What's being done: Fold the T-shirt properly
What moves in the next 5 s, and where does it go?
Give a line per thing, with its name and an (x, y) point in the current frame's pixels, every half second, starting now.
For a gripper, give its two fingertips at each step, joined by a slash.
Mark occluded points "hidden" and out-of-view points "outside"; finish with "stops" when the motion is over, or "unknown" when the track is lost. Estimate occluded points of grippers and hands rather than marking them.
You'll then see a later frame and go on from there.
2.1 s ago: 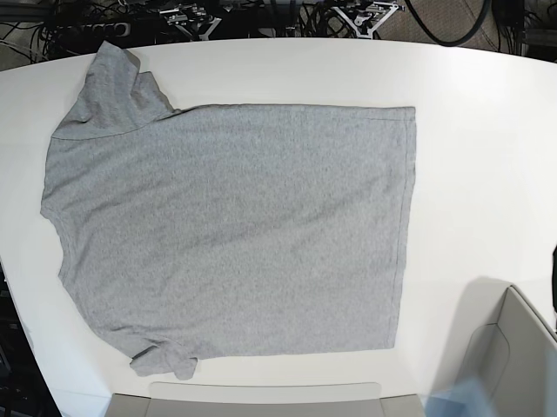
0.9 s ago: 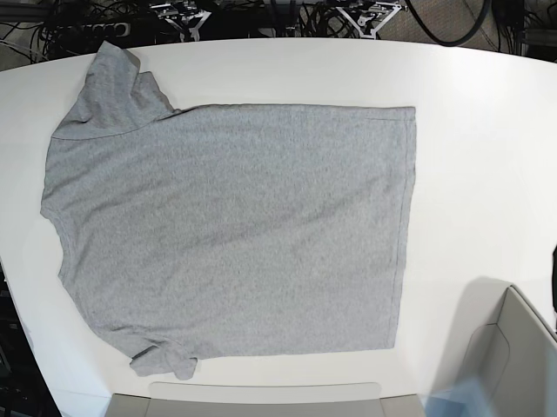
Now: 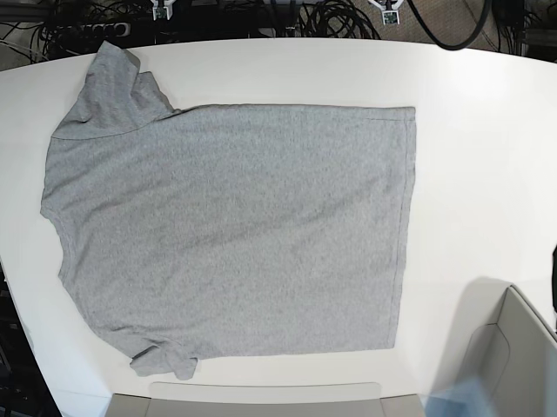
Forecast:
robot's left gripper: (377, 0)/(377, 0) outside outside (418, 4)/(418, 4) (433, 40)/(427, 40) (433, 56)/(427, 56) (433, 63)/(427, 63) (434, 67)/(428, 68) (431, 70)/(426, 71) (404, 107)/(391, 108) (398, 110)/(388, 113)
robot's right gripper: outside outside outside outside (96, 28)/(85, 28) (50, 52)/(35, 47) (76, 94)/(62, 87) (88, 92)/(78, 84) (81, 93)/(71, 84) (102, 91)/(91, 84) (103, 86)/(91, 79)

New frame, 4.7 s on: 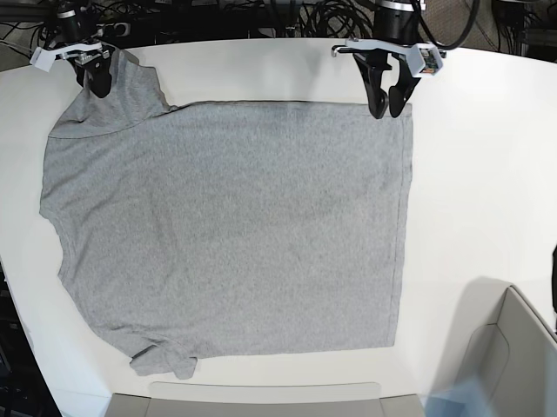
grey T-shirt: (217, 219) (217, 219) (217, 219) (218, 215) (221, 209) (225, 205) (230, 225) (233, 242) (233, 251) (232, 256) (231, 258)
robot's left gripper: (377, 98)/(363, 98) (411, 107)/(403, 112) (404, 102)/(397, 106) (391, 114)/(386, 117) (397, 101)/(396, 101) (409, 111)/(408, 111) (415, 142)/(414, 142) (417, 171)/(416, 172) (411, 201)/(410, 202) (400, 215)/(398, 215) (396, 222)/(395, 223)
robot's right gripper: (102, 88)/(91, 81) (102, 86)/(91, 79) (103, 86)/(91, 79) (102, 81)/(98, 78) (95, 68)/(95, 68) (73, 95)/(73, 95) (67, 146)/(67, 146) (68, 196)/(68, 196) (59, 221)/(59, 221) (57, 242)/(56, 242) (72, 264)/(72, 264)

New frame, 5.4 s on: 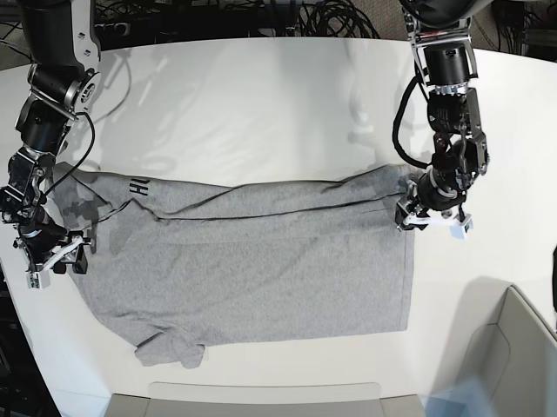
grey T-shirt: (231, 260) (231, 260) (231, 260) (231, 260) (231, 260) (231, 258) (229, 254) (245, 222) (265, 185) (276, 171) (278, 169)
robot's left gripper: (400, 219)/(392, 226) (398, 206)/(389, 212) (397, 201)/(388, 206) (389, 199)/(380, 203) (401, 187)/(390, 193) (393, 186)/(381, 189) (380, 185)/(378, 185) (405, 148)/(403, 149) (435, 100)/(433, 101) (452, 88)/(450, 88) (461, 102)/(446, 104)
robot's right gripper: (80, 270)/(63, 268) (30, 224)/(14, 219) (47, 192)/(31, 187) (67, 194)/(51, 188) (62, 189)/(45, 184) (62, 189)/(46, 184) (60, 189)/(58, 189) (50, 159)/(48, 159) (63, 123)/(61, 123) (75, 117)/(72, 118) (75, 115)/(57, 117)

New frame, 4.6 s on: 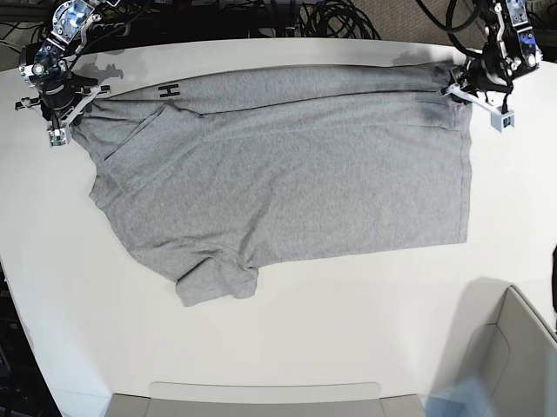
robot's left gripper: (455, 90)/(447, 91) (464, 100)/(449, 102) (471, 149)/(456, 151) (443, 197)/(428, 199) (442, 200)/(426, 202) (441, 198)/(426, 200) (441, 194)/(425, 196) (441, 194)/(425, 196) (441, 193)/(425, 195) (441, 195)/(426, 197) (443, 205)/(427, 207)
robot's right gripper: (75, 118)/(71, 118) (72, 121)/(53, 123) (40, 174)/(20, 173) (66, 222)/(47, 223) (147, 241)/(129, 248) (157, 247)/(141, 253) (145, 216)/(129, 224) (142, 254)/(124, 262) (152, 293)/(135, 297) (154, 267)/(137, 269) (164, 269)/(147, 272)

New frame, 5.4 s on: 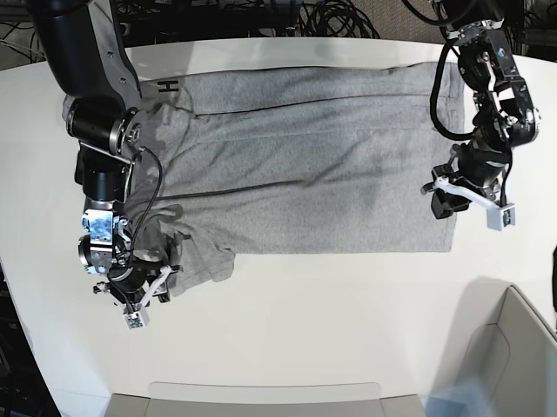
robot's left gripper: (442, 203)/(427, 205) (441, 198)/(426, 200) (441, 198)/(426, 201) (441, 198)/(426, 200) (441, 198)/(426, 200) (441, 198)/(426, 200) (441, 198)/(426, 200) (443, 225)/(427, 232) (449, 235)/(432, 240) (431, 238)/(415, 239) (418, 234)/(417, 234)
robot's right gripper: (164, 298)/(146, 301) (179, 284)/(162, 287) (164, 271)/(147, 273) (163, 270)/(146, 273) (163, 271)/(140, 276) (165, 270)/(143, 273) (202, 265)/(179, 269) (197, 263)/(182, 266) (187, 261)/(172, 264) (187, 261)/(171, 263) (175, 264)/(174, 264)

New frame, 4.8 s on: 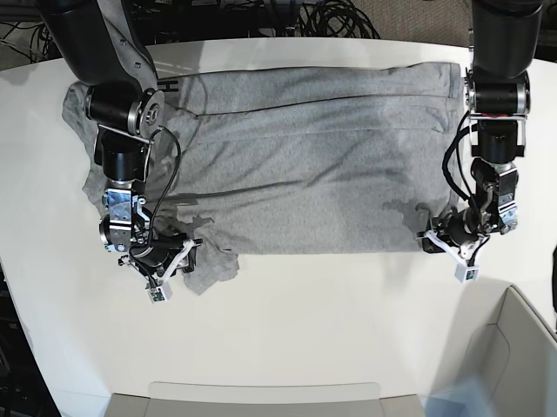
grey T-shirt: (271, 165) (269, 179) (267, 193) (263, 189) (259, 173) (259, 163) (256, 158) stops
robot's left gripper: (422, 236)/(413, 235) (421, 237)/(420, 238) (435, 268)/(434, 268) (445, 243)/(443, 243) (444, 214)/(443, 214) (441, 200)/(440, 200) (437, 177)/(435, 177) (450, 154)/(448, 153) (453, 149)/(435, 142) (443, 149)/(422, 142) (446, 141)/(428, 136)
robot's right gripper: (185, 261)/(170, 263) (170, 279)/(169, 279) (164, 331)/(163, 331) (150, 305)/(149, 305) (137, 280)/(136, 280) (122, 254)/(120, 254) (95, 223)/(94, 223) (101, 193)/(100, 194) (107, 179)/(94, 185) stops

